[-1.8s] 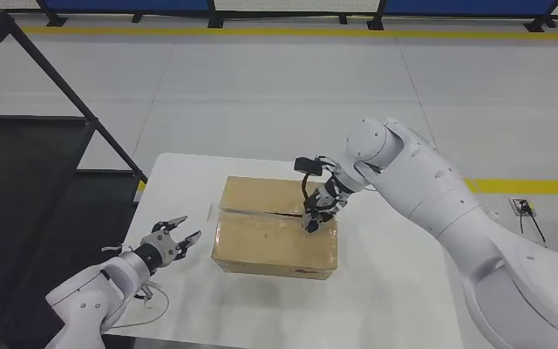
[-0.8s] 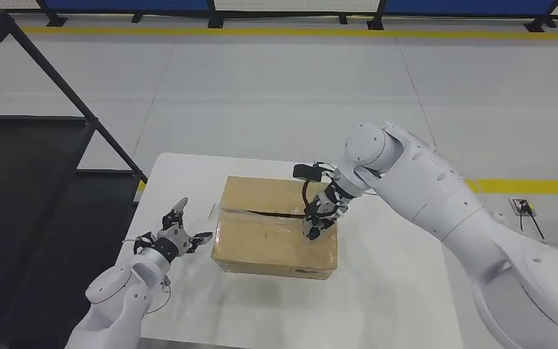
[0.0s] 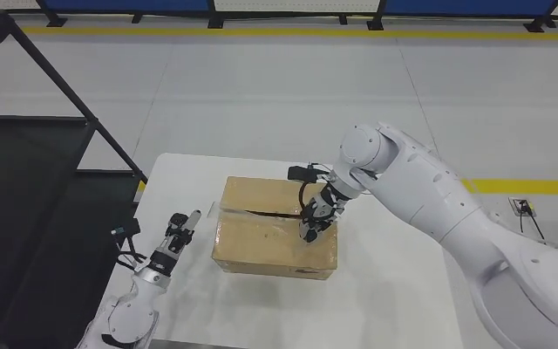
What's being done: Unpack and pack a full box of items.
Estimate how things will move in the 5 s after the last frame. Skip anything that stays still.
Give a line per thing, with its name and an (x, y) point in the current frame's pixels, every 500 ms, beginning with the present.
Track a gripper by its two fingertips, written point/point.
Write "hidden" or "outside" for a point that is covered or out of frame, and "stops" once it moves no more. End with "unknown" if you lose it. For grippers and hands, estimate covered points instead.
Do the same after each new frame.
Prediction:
clear packing tape strip: (259, 220) (259, 220) (258, 221) (258, 221) (258, 222) (258, 222) (257, 222) (257, 222) (256, 228) (256, 234) (258, 242)
robot's left gripper: (183, 217)/(199, 212) (171, 217)/(189, 209) (164, 214)/(212, 232) (168, 205)/(217, 223) (162, 194)/(214, 211) (159, 193)/(212, 214) (171, 202)/(218, 226) (168, 189)/(220, 209) (169, 181)/(222, 201) (157, 182)/(213, 204) (161, 187)/(216, 212)
robot's right gripper: (300, 236)/(300, 236) (299, 237)/(300, 237) (298, 237)/(299, 237) (298, 238)/(298, 238) (297, 241)/(298, 241) (298, 242)/(298, 242) (297, 242)/(298, 241) (297, 241)/(297, 241) (295, 243)/(295, 243) (295, 255)/(295, 255) (296, 265)/(296, 265)

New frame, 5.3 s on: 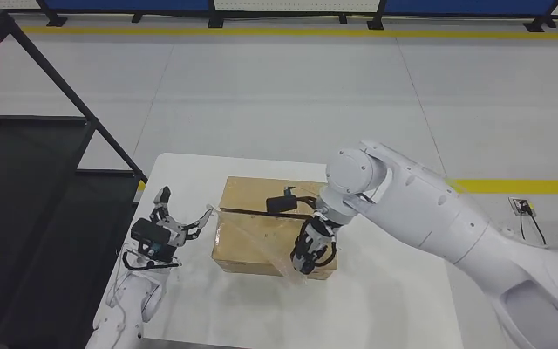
clear packing tape strip: (258, 244) (258, 243) (258, 229) (259, 223) (260, 220) (261, 218) stops
robot's left gripper: (161, 186)/(215, 211) (168, 183)/(219, 209) (172, 181)/(221, 206) (174, 182)/(223, 207) (179, 185)/(227, 212) (179, 185)/(227, 212) (170, 179)/(220, 205) (170, 181)/(221, 206) (165, 180)/(217, 205) (182, 190)/(229, 221) (185, 197)/(228, 232)
robot's right gripper: (295, 269)/(295, 269) (294, 269)/(294, 269) (295, 251)/(296, 251) (299, 239)/(299, 239) (302, 227)/(302, 228) (302, 228)/(302, 228) (299, 227)/(304, 228) (279, 218)/(324, 229) (283, 216)/(316, 225) (282, 209)/(313, 220) (284, 211)/(313, 221)

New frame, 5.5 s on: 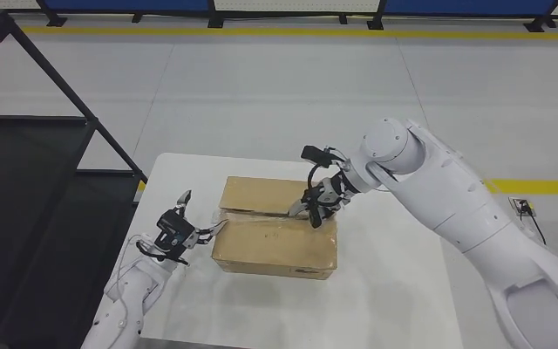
clear packing tape strip: (264, 218) (262, 216) (261, 213) (261, 211) (263, 209) (266, 207) (265, 196) (255, 185) (253, 180) stops
robot's left gripper: (186, 188)/(229, 222) (178, 185)/(224, 217) (174, 191)/(219, 219) (187, 202)/(226, 228) (194, 209)/(222, 230) (197, 207)/(221, 229) (215, 209)/(236, 235) (228, 209)/(247, 231) (243, 206)/(253, 217) (248, 203)/(255, 207) (249, 203)/(254, 206)
robot's right gripper: (286, 211)/(313, 220) (287, 206)/(308, 211) (288, 202)/(306, 205) (294, 205)/(312, 208) (288, 200)/(304, 202) (279, 196)/(294, 193) (267, 182)/(285, 179) (250, 169)/(271, 167) (248, 165)/(269, 164) (250, 163)/(271, 164) (259, 159)/(279, 161)

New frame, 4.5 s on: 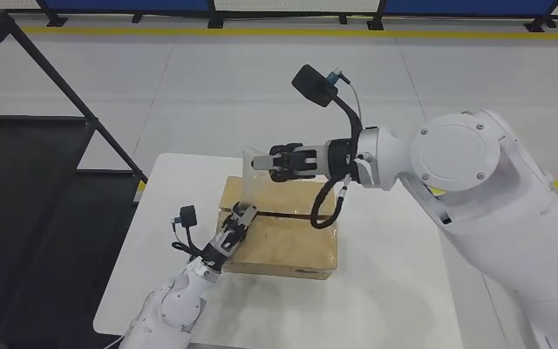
clear packing tape strip: (253, 179) (256, 178) (258, 176) (262, 185) (265, 207) (266, 214) stops
robot's left gripper: (248, 203)/(255, 207) (249, 203)/(254, 206) (247, 207)/(248, 207) (229, 207)/(230, 207) (223, 215)/(224, 215) (224, 214)/(224, 215) (222, 212)/(222, 212) (218, 211)/(218, 211) (217, 208)/(217, 208) (219, 210)/(219, 210) (215, 211)/(222, 210)
robot's right gripper: (250, 163)/(271, 164) (259, 159)/(279, 161) (273, 157)/(291, 161) (293, 170)/(312, 179) (292, 206)/(335, 212) (289, 208)/(332, 216) (287, 194)/(320, 222) (287, 186)/(316, 222) (284, 191)/(311, 230) (281, 188)/(308, 231) (281, 184)/(308, 228)

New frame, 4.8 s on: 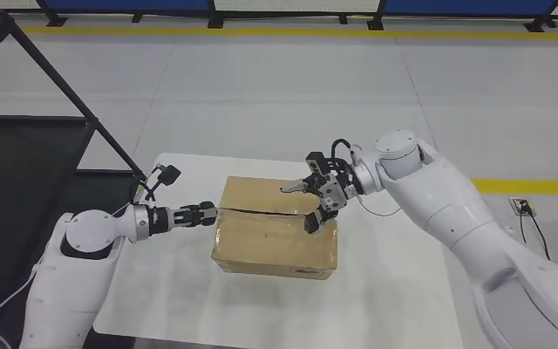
robot's left gripper: (218, 211)/(219, 211) (212, 209)/(222, 208) (206, 210)/(216, 209) (204, 210)/(213, 209) (205, 234)/(208, 236) (232, 223)/(240, 229) (230, 219)/(234, 223) (225, 228)/(218, 228) (238, 233)/(242, 232) (229, 217)/(232, 216) (227, 212)/(223, 206)
robot's right gripper: (281, 186)/(308, 230) (281, 183)/(307, 227) (282, 178)/(305, 225) (283, 175)/(301, 226) (287, 175)/(302, 229) (286, 178)/(302, 231) stops

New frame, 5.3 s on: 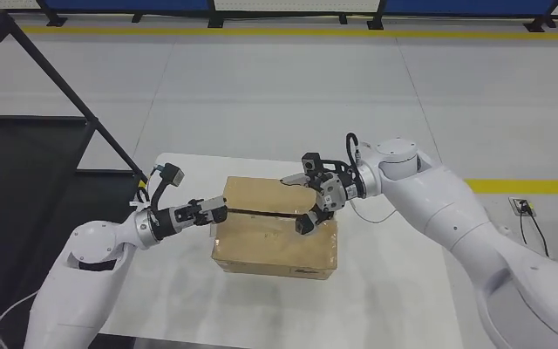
robot's left gripper: (225, 208)/(223, 200) (241, 241)/(237, 235) (236, 225)/(231, 218) (236, 229)/(225, 216) (240, 237)/(235, 222) (238, 222)/(230, 206) (237, 217)/(230, 197) (237, 216)/(229, 195) (235, 211)/(226, 190) (236, 212)/(229, 191) (232, 207)/(224, 184)

